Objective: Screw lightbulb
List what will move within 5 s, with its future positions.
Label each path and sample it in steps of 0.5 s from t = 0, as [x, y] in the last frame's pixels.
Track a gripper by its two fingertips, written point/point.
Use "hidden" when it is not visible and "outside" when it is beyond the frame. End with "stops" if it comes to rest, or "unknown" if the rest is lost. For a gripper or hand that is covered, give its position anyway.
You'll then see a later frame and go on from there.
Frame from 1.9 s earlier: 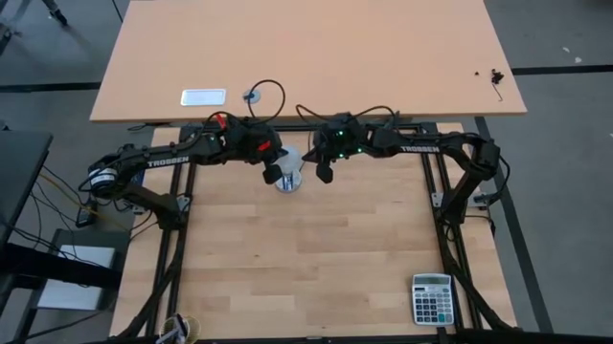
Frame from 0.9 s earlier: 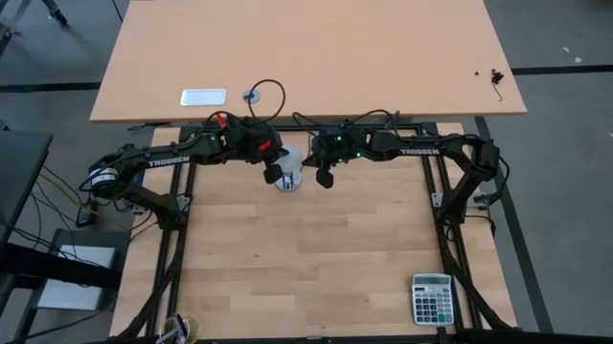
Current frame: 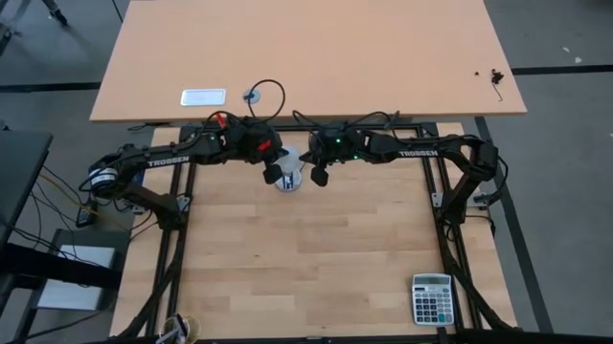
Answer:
robot's right gripper: [299, 160]/[300, 159] [293, 171]/[293, 171] [299, 157]/[299, 157] [299, 158]/[299, 157] [297, 156]/[297, 156] [296, 158]/[296, 158] [292, 165]/[293, 165] [294, 159]/[294, 158] [291, 162]/[291, 161] [289, 172]/[289, 172] [296, 161]/[296, 161]

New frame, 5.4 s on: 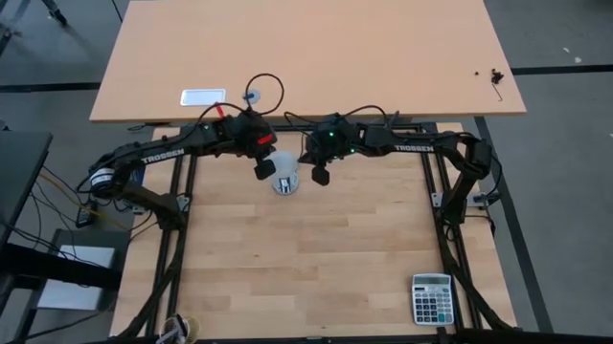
robot's left gripper: [274, 148]/[274, 148] [263, 149]/[263, 149] [266, 154]/[266, 154] [272, 157]/[272, 157] [275, 160]/[275, 160] [277, 153]/[277, 153] [280, 158]/[280, 158] stops
robot's right gripper: [299, 161]/[299, 161] [306, 164]/[306, 164] [310, 164]/[310, 164] [317, 164]/[317, 164] [321, 159]/[321, 159] [309, 154]/[309, 153] [306, 159]/[306, 158] [304, 160]/[304, 160] [304, 160]/[304, 160] [303, 164]/[303, 164] [302, 169]/[302, 169]

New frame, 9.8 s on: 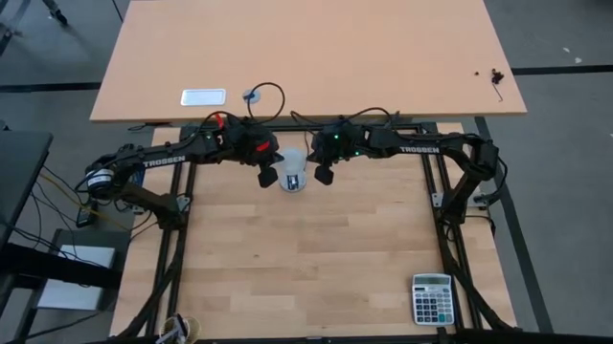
robot's right gripper: [306, 160]/[306, 160] [303, 171]/[303, 170] [311, 166]/[311, 166] [312, 185]/[312, 185] [309, 197]/[309, 197] [307, 199]/[308, 197] [306, 188]/[306, 187] [308, 182]/[309, 181] [308, 178]/[309, 177] [305, 176]/[305, 175] [301, 176]/[302, 175]

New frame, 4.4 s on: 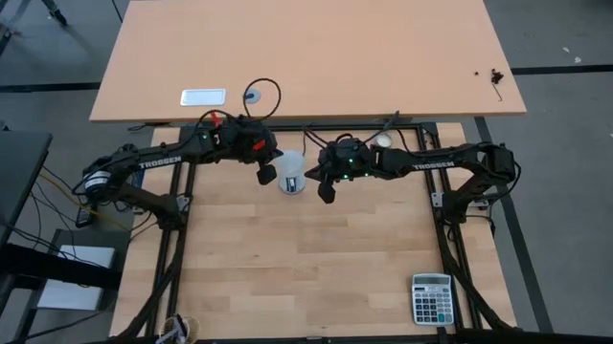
robot's right gripper: [305, 175]/[305, 175] [303, 176]/[303, 175] [301, 171]/[302, 170] [305, 156]/[305, 155] [302, 170]/[302, 170] [303, 170]/[303, 169] [303, 168]/[303, 168] [303, 173]/[303, 173] [301, 170]/[301, 170] [304, 156]/[304, 156] [302, 160]/[302, 159]

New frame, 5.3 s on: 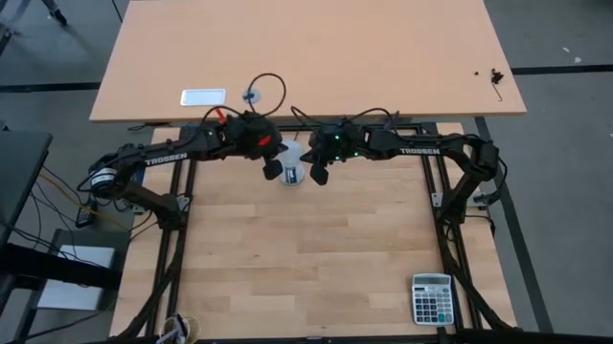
robot's right gripper: [301, 159]/[301, 159] [299, 167]/[299, 167] [302, 153]/[302, 153] [300, 166]/[300, 165] [299, 161]/[299, 161] [296, 166]/[296, 166] [298, 160]/[298, 159] [304, 145]/[305, 145] [297, 162]/[297, 161] [298, 152]/[299, 152] [303, 146]/[303, 146]

